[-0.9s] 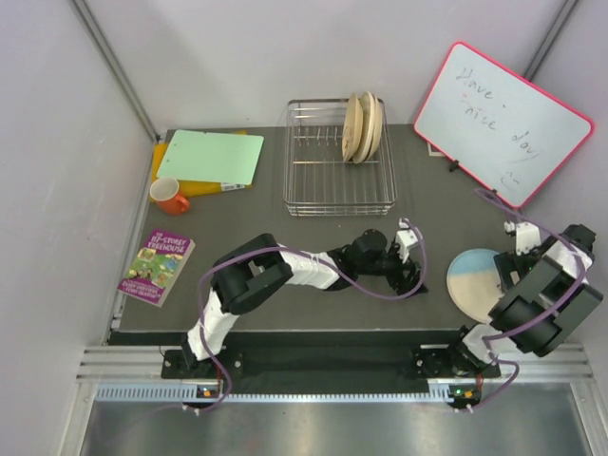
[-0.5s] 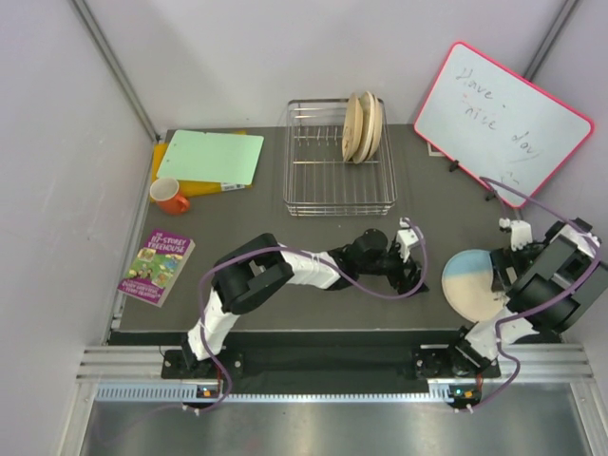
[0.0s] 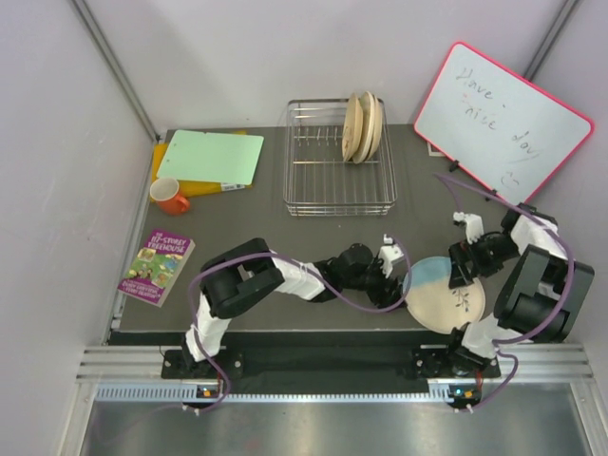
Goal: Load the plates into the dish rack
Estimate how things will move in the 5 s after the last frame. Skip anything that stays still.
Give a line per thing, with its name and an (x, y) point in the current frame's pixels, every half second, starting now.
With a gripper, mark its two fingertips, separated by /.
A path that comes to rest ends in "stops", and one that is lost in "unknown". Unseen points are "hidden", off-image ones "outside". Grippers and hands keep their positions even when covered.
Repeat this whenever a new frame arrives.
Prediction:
blue and cream plate: (444, 294) (445, 294) (449, 293) (453, 290) (451, 288) (464, 305) (465, 307) (466, 307) (466, 307) (444, 294) (405, 235)
robot's left gripper: (397, 288)/(407, 305) (404, 307)/(412, 320) (411, 305)/(419, 316) (416, 304)/(424, 315) (422, 302)/(430, 313) (402, 285)/(416, 302) (418, 298)/(423, 308) (432, 294)/(435, 297) (443, 299)/(446, 300) (415, 289)/(417, 289) (371, 208)/(373, 209)
robot's right gripper: (451, 286)/(471, 277) (456, 277)/(478, 268) (463, 282)/(479, 280) (464, 278)/(473, 274) (448, 267)/(453, 264) (445, 273)/(449, 274) (448, 275)/(452, 276) (449, 275)/(453, 276) (448, 275)/(453, 275) (464, 236)/(474, 233) (442, 184)/(452, 170)

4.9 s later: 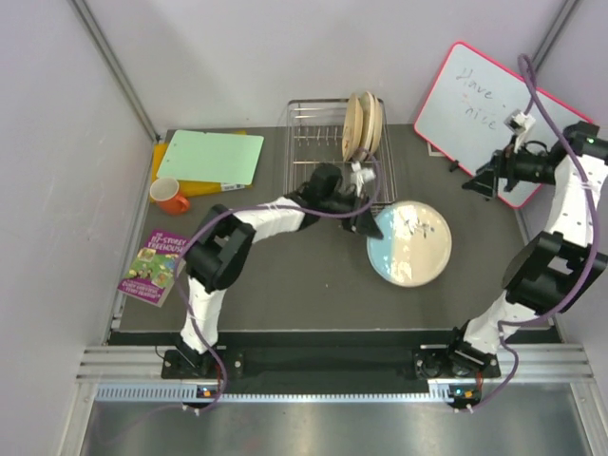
blue and cream plate: (409, 243) (392, 210) (381, 196) (380, 187) (374, 142) (334, 93) hidden hidden hidden hidden (335, 127)
robot's left gripper: (382, 236)/(383, 236) (356, 184)/(357, 186) (350, 188)/(351, 190) (347, 186)/(348, 187) (284, 145)/(305, 158) (239, 174)/(269, 180) (224, 188)/(256, 194) (227, 197)/(258, 203) (230, 202)/(260, 207) stops
robot's right gripper: (462, 185)/(475, 174) (425, 181)/(431, 170) (398, 195)/(400, 188) (397, 188)/(397, 187) (407, 147)/(408, 146) (344, 94)/(346, 93) (341, 101)/(343, 101) (337, 104)/(339, 104) (342, 114)/(344, 114) (338, 129)/(340, 129) (325, 94)/(349, 91)

